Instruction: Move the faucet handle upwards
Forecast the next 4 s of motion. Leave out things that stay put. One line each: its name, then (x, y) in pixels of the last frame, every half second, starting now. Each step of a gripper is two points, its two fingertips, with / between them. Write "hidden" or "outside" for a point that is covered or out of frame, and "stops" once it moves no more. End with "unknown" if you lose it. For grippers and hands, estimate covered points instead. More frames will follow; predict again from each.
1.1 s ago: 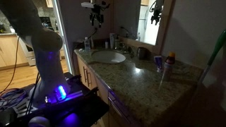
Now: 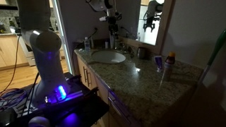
black robot gripper: (112, 36)/(117, 38) (115, 38)/(120, 41) (118, 42)/(122, 43) (118, 43)/(122, 45) (118, 43)/(121, 45) (118, 42)/(121, 43) (119, 41)/(122, 42) (119, 40)/(123, 41) (120, 39)/(124, 40)

